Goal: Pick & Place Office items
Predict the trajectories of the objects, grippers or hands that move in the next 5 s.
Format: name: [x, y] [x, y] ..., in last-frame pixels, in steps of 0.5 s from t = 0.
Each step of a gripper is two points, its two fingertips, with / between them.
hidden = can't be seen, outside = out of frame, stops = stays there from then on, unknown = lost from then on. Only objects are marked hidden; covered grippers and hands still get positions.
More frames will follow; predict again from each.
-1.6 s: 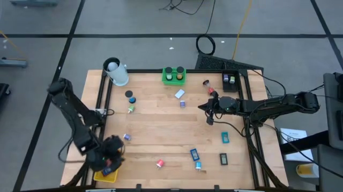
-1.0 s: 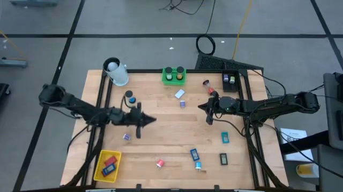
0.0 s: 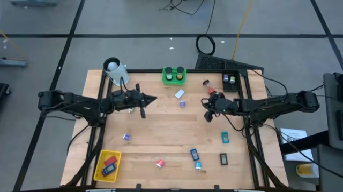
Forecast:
robot's right gripper: [202, 105]/[202, 105] [204, 110]/[204, 110] [204, 113]/[204, 113] [204, 120]/[205, 119] [211, 136]/[215, 132] [217, 136]/[225, 131] [221, 137]/[230, 135] [218, 139]/[226, 136] [206, 151]/[215, 146] [196, 163]/[205, 158] [198, 167]/[205, 164]

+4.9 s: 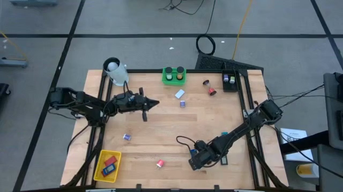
robot's right gripper: [197, 167]/[205, 163] [198, 167]/[204, 165] [195, 168]/[202, 164] [195, 167]/[200, 164] [198, 168]/[204, 165] [201, 167]/[205, 164] [207, 129]/[210, 126] [223, 86]/[227, 84] [226, 85]/[230, 83] [225, 82]/[231, 80] [217, 84]/[217, 84]

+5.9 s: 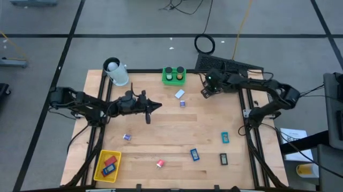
red sand timer: hidden hidden hidden hidden hidden [186, 104] [180, 110] [178, 113] [177, 115] [177, 115] [173, 99]
robot's left gripper: [162, 104]/[162, 105] [162, 107]/[162, 107] [162, 107]/[162, 107] [162, 105]/[162, 106] [165, 104]/[165, 106] [169, 105]/[172, 113] [168, 107]/[172, 118] [171, 105]/[174, 117] [176, 109]/[178, 119] [176, 111]/[178, 118] [171, 105]/[173, 112]
robot's right gripper: [206, 89]/[211, 85] [207, 91]/[212, 88] [206, 93]/[211, 90] [205, 91]/[208, 88] [193, 101]/[195, 97] [184, 109]/[185, 104] [178, 114]/[178, 109] [177, 119]/[176, 113] [177, 120]/[176, 114] [177, 121]/[175, 115] [180, 119]/[181, 107]

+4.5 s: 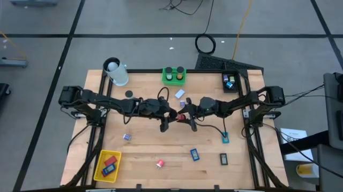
red sand timer: [177, 115] [173, 99] [169, 83] hidden hidden hidden hidden hidden hidden [176, 77] [176, 77]
robot's left gripper: [176, 111]/[178, 118] [171, 105]/[173, 112] [164, 80]/[168, 85] [171, 73]/[175, 77] [175, 71]/[179, 75] [176, 71]/[180, 76] [176, 72]/[180, 76] [177, 73]/[182, 78] [175, 69]/[181, 76] [173, 63]/[178, 70] [170, 74]/[171, 76]
robot's right gripper: [177, 121]/[175, 115] [180, 119]/[181, 107] [189, 107]/[190, 100] [189, 104]/[189, 104] stops

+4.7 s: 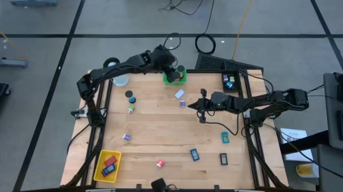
robot's left gripper: [172, 64]/[175, 69] [166, 78]/[167, 79] [161, 88]/[161, 88] [153, 94]/[153, 95] [151, 97]/[151, 97] stops
robot's right gripper: [188, 106]/[188, 106] [188, 106]/[188, 106] [187, 105]/[187, 105] [195, 98]/[195, 98] [198, 98]/[198, 98] [186, 106]/[191, 102] [178, 104]/[186, 99] [180, 105]/[187, 102] [184, 104]/[185, 103] [182, 99]/[185, 98] [180, 102]/[188, 99]

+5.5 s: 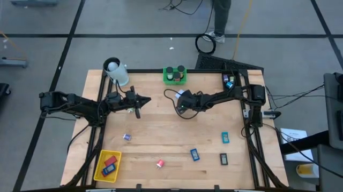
robot's left gripper: [151, 98]/[151, 99] [151, 98]/[151, 99] [151, 99]/[151, 100] [151, 99]/[151, 100] [151, 99]/[151, 100] [151, 99]/[151, 100] [154, 98]/[154, 99] [163, 104]/[163, 105] [164, 108]/[164, 108] [161, 109]/[161, 109] [156, 111]/[157, 113]
robot's right gripper: [183, 102]/[188, 98] [182, 102]/[185, 100] [194, 97]/[197, 94] [231, 89]/[235, 87] [233, 88]/[237, 86] [233, 86]/[240, 84] [223, 83]/[226, 82] [212, 89]/[212, 89] [212, 87]/[212, 86] [210, 91]/[210, 91] [210, 97]/[210, 97]

